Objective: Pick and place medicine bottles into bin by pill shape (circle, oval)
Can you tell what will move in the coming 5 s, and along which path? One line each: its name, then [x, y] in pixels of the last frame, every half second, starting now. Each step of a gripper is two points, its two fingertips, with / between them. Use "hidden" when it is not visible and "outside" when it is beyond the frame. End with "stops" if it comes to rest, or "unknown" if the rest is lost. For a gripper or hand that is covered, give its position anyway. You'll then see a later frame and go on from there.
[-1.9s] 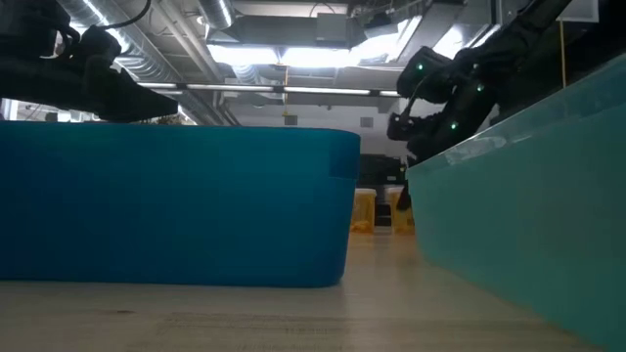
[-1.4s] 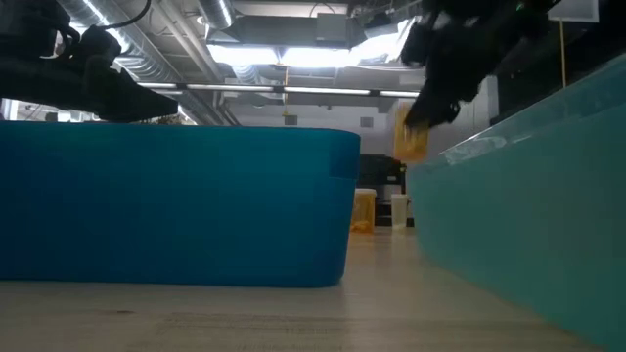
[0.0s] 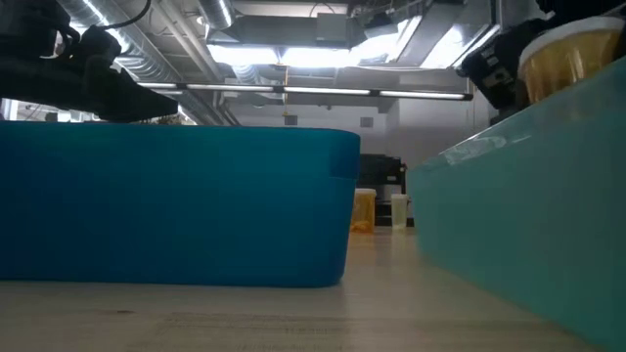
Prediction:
orange medicine bottle with white cap: [579, 94] [550, 168] hidden hidden hidden hidden hidden hidden hidden hidden hidden
robot's right gripper: [615, 89]/[525, 120] [579, 180]/[502, 190] [585, 176]/[497, 186] [562, 181]/[483, 189] [575, 171]/[473, 190] [577, 126]/[472, 161] [517, 43]/[441, 87] [399, 75]/[390, 84] [409, 133]/[414, 123] [451, 157]/[454, 155] [442, 140]/[443, 147]

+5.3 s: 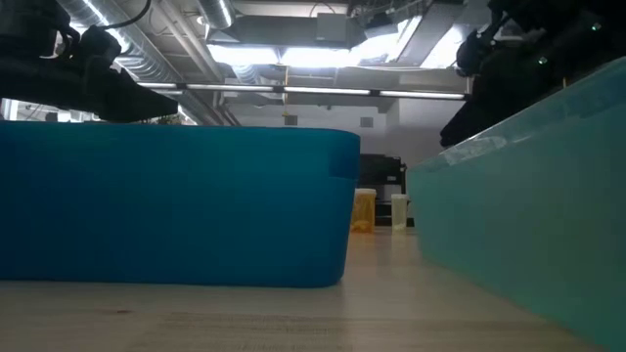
orange medicine bottle with white cap: [362, 210] [362, 210] [362, 210] [362, 210] [356, 210] [354, 210] [354, 210] [364, 177] [429, 73] [588, 27] hidden
robot's right gripper: [441, 139]/[441, 145] [426, 118]/[430, 129] [392, 150]/[395, 150] [382, 189]/[379, 185] [354, 205]/[355, 198] [346, 207]/[351, 201] [344, 204]/[350, 200] [349, 182]/[354, 181] [411, 58]/[407, 74] outside/[565, 13] outside

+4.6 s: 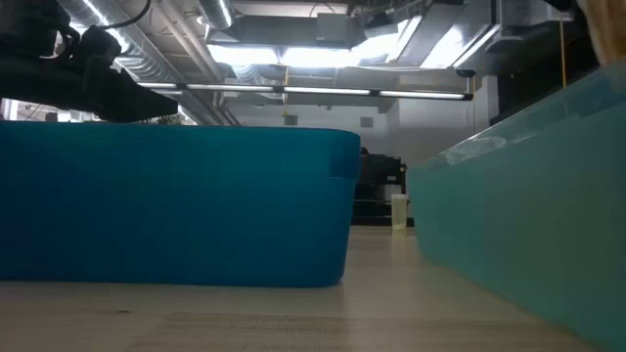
robot's right gripper: outside/[586, 25] outside outside/[598, 178] outside/[571, 127] [551, 7]/[497, 11] [506, 19]/outside [498, 87]/[521, 85] [419, 97]/[426, 117] [427, 140]/[436, 147] [427, 196]/[434, 195] [416, 203]/[422, 198]

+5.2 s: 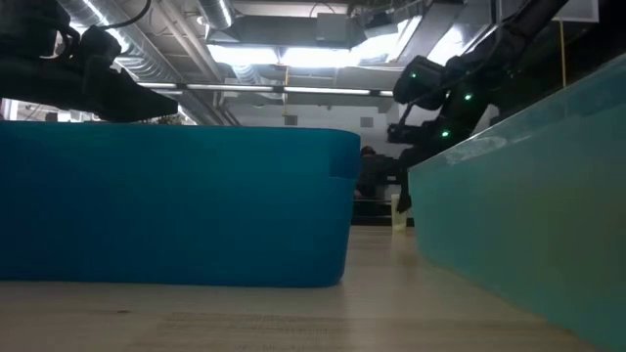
small pale yellow medicine bottle: [399, 212] [391, 202] [382, 191] [367, 172] [323, 119] hidden hidden hidden hidden hidden hidden
robot's right gripper: [399, 212]/[409, 206] [392, 212]/[404, 207] [391, 209]/[396, 208] [362, 165]/[366, 165] [313, 69]/[315, 73] [300, 139]/[302, 141] [296, 180]/[298, 181] [293, 184]/[295, 185] [292, 183]/[295, 184] [276, 139]/[280, 144] [314, 92]/[317, 100]

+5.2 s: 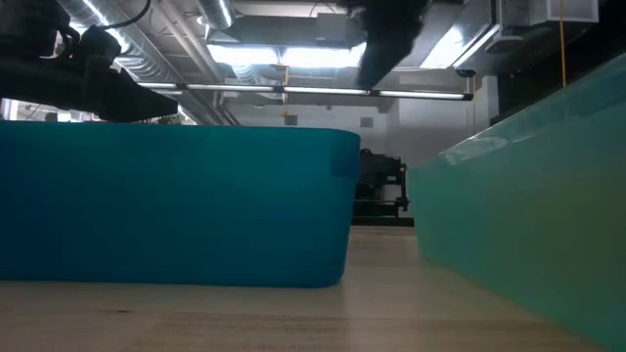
robot's right gripper: [356, 88]/[360, 92] [433, 38]/[434, 52] [453, 60]/[448, 73] [457, 92]/[453, 101] [486, 106]/[481, 113] [492, 107]/[488, 114] stops

